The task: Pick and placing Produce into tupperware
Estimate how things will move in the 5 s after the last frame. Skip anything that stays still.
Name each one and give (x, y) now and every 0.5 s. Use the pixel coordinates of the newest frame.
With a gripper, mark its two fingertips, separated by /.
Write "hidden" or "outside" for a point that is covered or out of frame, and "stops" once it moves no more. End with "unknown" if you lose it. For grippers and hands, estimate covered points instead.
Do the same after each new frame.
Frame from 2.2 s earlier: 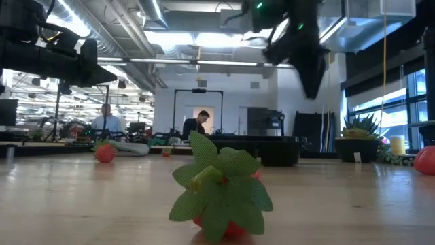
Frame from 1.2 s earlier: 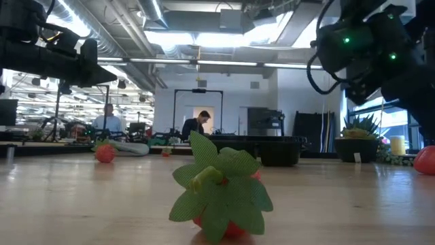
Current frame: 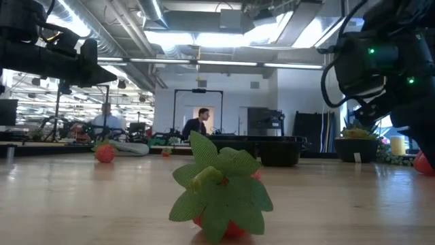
red toy pepper: (428, 161) (383, 137) (275, 87) (230, 102) (229, 128) (228, 125) hidden hidden hidden hidden hidden
robot's right gripper: outside (427, 168)/(426, 166) (246, 61)/(254, 73) (220, 110)/(228, 116) (222, 135)/(232, 139) (218, 129)/(229, 134) (216, 128)/(229, 134) (276, 94)/(287, 107) (406, 77)/(404, 89) outside outside

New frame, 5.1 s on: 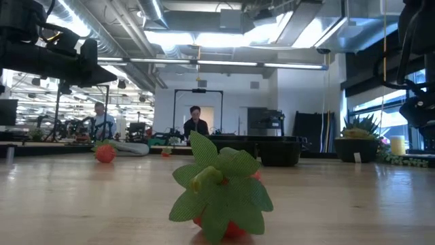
robot's right gripper: outside outside outside (278, 75)/(282, 82) (231, 91)/(236, 96) (230, 132)/(236, 136) (210, 105)/(221, 114) (187, 37)/(192, 67) outside/(170, 36) (173, 13)/(161, 67) (186, 42)/(153, 99)

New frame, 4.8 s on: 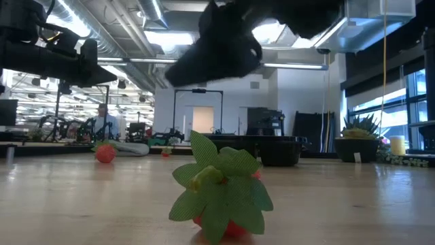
toy strawberry with green leaves: (222, 191) (224, 190) (226, 184) (220, 177) (215, 179) (217, 172) (219, 157) (220, 142) (222, 129) hidden hidden
robot's right gripper: outside/(170, 77) (173, 138)/(146, 147) (225, 237)/(178, 201) (224, 237)/(182, 204) (214, 230)/(193, 213) (194, 194)/(188, 192) (168, 97)/(175, 104) (207, 133)/(212, 134) (208, 133)/(216, 136) (210, 128)/(222, 135) (245, 53)/(254, 63)

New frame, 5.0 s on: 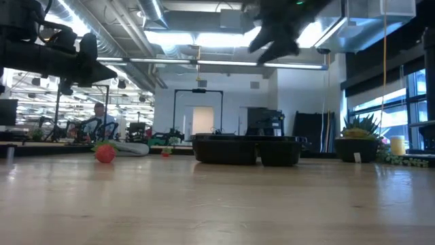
robot's left gripper: (115, 75)/(115, 75) (115, 72)/(116, 71) (117, 74)/(121, 62) (141, 78)/(147, 71) (175, 100)/(180, 96) (168, 131)/(174, 129) (165, 134)/(172, 135) (168, 139)/(174, 141) (166, 144)/(173, 147) (168, 144)/(173, 146) (170, 145)/(171, 145)
robot's right gripper: (245, 53)/(254, 63) (290, 51)/(298, 63) (293, 51)/(300, 61) (292, 50)/(299, 59) (292, 50)/(299, 59) (292, 51)/(299, 60) (291, 49)/(298, 58) (289, 45)/(296, 55) stops

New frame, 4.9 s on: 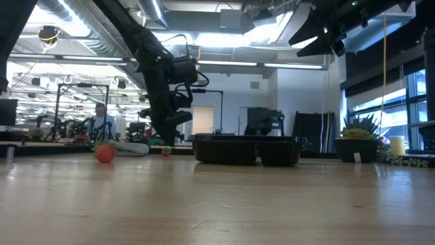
toy strawberry with green leaves: (166, 152) (173, 150) (207, 110) (212, 118) hidden hidden hidden hidden hidden hidden hidden
toy strawberry with green leaves: (105, 152) (105, 152) (105, 152) (105, 152) (105, 152) (105, 152) (105, 152) (104, 152) (102, 152) (94, 152) (92, 152)
robot's left gripper: (170, 145)/(172, 145) (171, 145)/(172, 145) (206, 97)/(206, 97) (211, 104)/(211, 104) (214, 113)/(215, 112) (212, 115)/(218, 109) (166, 126)/(178, 120) (132, 121)/(124, 122) (110, 139)/(87, 139) (112, 145)/(88, 148) (99, 153)/(73, 155)
robot's right gripper: (289, 44)/(296, 55) (289, 44)/(296, 55) (288, 43)/(296, 54) (288, 42)/(296, 54) (288, 41)/(295, 53) (289, 44)/(296, 55) (290, 46)/(297, 56) (290, 46)/(296, 56) (285, 47)/(293, 58) (279, 66)/(287, 74) (278, 70)/(286, 77)

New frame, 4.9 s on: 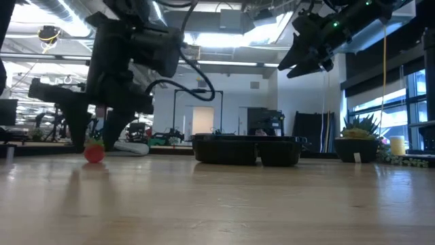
toy strawberry with green leaves: (94, 152) (87, 152) (145, 125) (204, 98) hidden hidden hidden hidden hidden hidden hidden
robot's left gripper: (105, 150)/(79, 152) (96, 159)/(72, 161) (87, 156)/(73, 156) (190, 110)/(185, 110) (226, 127)/(227, 128) (226, 127)/(228, 129) (222, 119)/(230, 118) (119, 86)/(119, 80) (16, 104)/(13, 102) outside outside

